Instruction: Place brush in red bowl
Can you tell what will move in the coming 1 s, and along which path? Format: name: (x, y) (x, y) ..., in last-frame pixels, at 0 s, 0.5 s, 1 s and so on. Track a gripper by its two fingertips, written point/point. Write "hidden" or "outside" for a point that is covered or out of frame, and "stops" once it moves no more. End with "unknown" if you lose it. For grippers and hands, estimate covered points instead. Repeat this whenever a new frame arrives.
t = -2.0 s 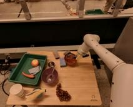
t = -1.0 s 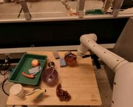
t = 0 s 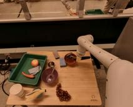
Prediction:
black-handled brush: (78, 57) (79, 57) (81, 59)
red bowl: (71, 59) (71, 59) (74, 58)
robot's right gripper: (77, 62)/(77, 58) (77, 65)/(79, 55) (77, 64)/(79, 54)

